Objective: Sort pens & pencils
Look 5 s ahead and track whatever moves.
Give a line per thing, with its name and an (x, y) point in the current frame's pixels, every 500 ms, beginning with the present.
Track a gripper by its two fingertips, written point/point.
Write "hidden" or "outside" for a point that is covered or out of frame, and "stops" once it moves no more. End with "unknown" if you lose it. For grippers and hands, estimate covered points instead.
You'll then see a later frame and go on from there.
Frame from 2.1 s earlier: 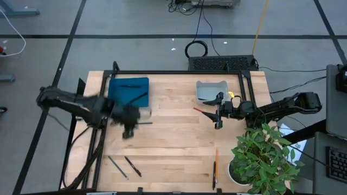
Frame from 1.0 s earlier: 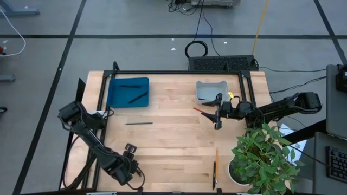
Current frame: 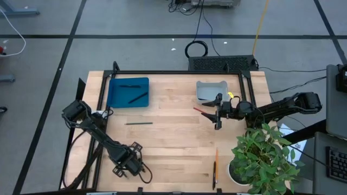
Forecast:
black pen with reddish band: hidden hidden (157, 119) (153, 106) (153, 107) (153, 104) (138, 99) (134, 95) stops
robot's left gripper: (134, 160)/(133, 160) (142, 150)/(142, 151) (161, 119)/(161, 120) (155, 109)/(155, 110) (155, 110)/(155, 110) (155, 109)/(155, 110) (142, 87)/(143, 88) (131, 89)/(132, 90) (130, 94)/(131, 95) (127, 92)/(131, 95) (142, 80)/(145, 84)

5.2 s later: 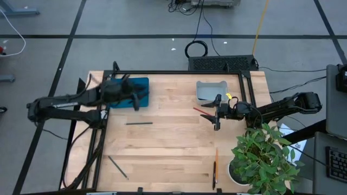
robot's left gripper: (147, 88)/(149, 93) (145, 102)/(146, 108) stops
robot's right gripper: (200, 114)/(201, 106) (200, 114)/(201, 106) (200, 114)/(201, 106) (200, 114)/(201, 106) (200, 114)/(201, 106) (199, 112)/(200, 108) (195, 128)/(195, 128) (196, 145)/(196, 145) (208, 159)/(208, 159) (216, 162)/(216, 162) (215, 163)/(215, 163)

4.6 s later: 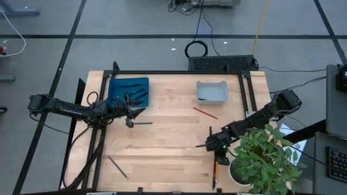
black pen: (214, 175) (214, 175) (214, 175) (211, 174) (208, 172) stops
orange pencil: (217, 165) (217, 165) (217, 165) (214, 165) (209, 164) (210, 162) stops
robot's right gripper: (216, 162)/(216, 162) (216, 164)/(216, 164) (217, 165)/(217, 165) (214, 166)/(214, 166) (210, 163)/(210, 163) (213, 161)/(213, 161) (206, 159)/(206, 159) (202, 160)/(201, 157) (210, 162)/(204, 157) (208, 163)/(202, 159) (208, 165)/(203, 161)

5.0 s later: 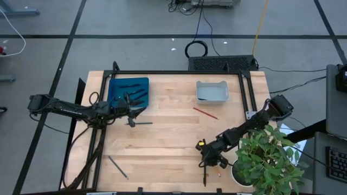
black pen: (205, 172) (200, 171) (189, 156) (180, 128) (175, 115) (171, 113) (171, 112) (171, 113) (171, 114) (168, 112) (163, 110)
robot's left gripper: (145, 102)/(147, 108) (145, 102)/(147, 108) (145, 102)/(147, 108) (145, 102)/(147, 108) (147, 104)/(147, 112) (161, 105)/(161, 112) (163, 106)/(163, 113) (172, 108)/(172, 115) (171, 108)/(171, 115) (171, 111)/(171, 113) (171, 112)/(171, 113)
robot's right gripper: (208, 165)/(203, 161) (205, 162)/(204, 161) (195, 150)/(194, 150) (182, 130)/(182, 129) (174, 110)/(174, 110) (173, 112)/(173, 112) stops

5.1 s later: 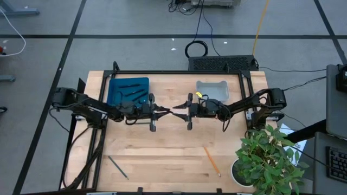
black pen: (162, 109) (144, 107) (137, 104) (136, 96) (130, 95) (133, 94) (134, 94) hidden (134, 95) stops
robot's left gripper: (170, 111)/(170, 112) (154, 106)/(154, 107) (145, 103)/(145, 104) (143, 97)/(143, 98) (129, 89)/(130, 90) (129, 91)/(130, 92) (129, 87)/(134, 91) (153, 92)/(154, 95) (145, 103)/(145, 103) stops
robot's right gripper: (173, 113)/(173, 107) (180, 114)/(181, 105) (189, 114)/(189, 105) (189, 114)/(190, 106) (189, 113)/(190, 104) (189, 113)/(190, 104) (189, 113)/(190, 104) (189, 113)/(190, 104) (189, 113)/(190, 104) (189, 113)/(190, 104) (192, 111)/(194, 104)

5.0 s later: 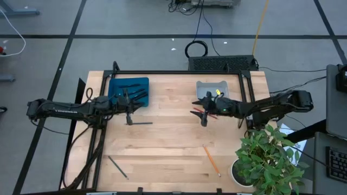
red pencil: (205, 113) (205, 113) (205, 113) (205, 115) (203, 120) (196, 136) (192, 144) stops
robot's right gripper: (191, 111)/(192, 103) (205, 113)/(208, 107) (210, 117)/(214, 111) (214, 120)/(214, 118) (210, 122)/(210, 122) (203, 125)/(203, 125) (203, 140)/(203, 140) (206, 154)/(205, 149) (207, 149)/(206, 144) (205, 150)/(205, 145) (206, 147)/(206, 146)

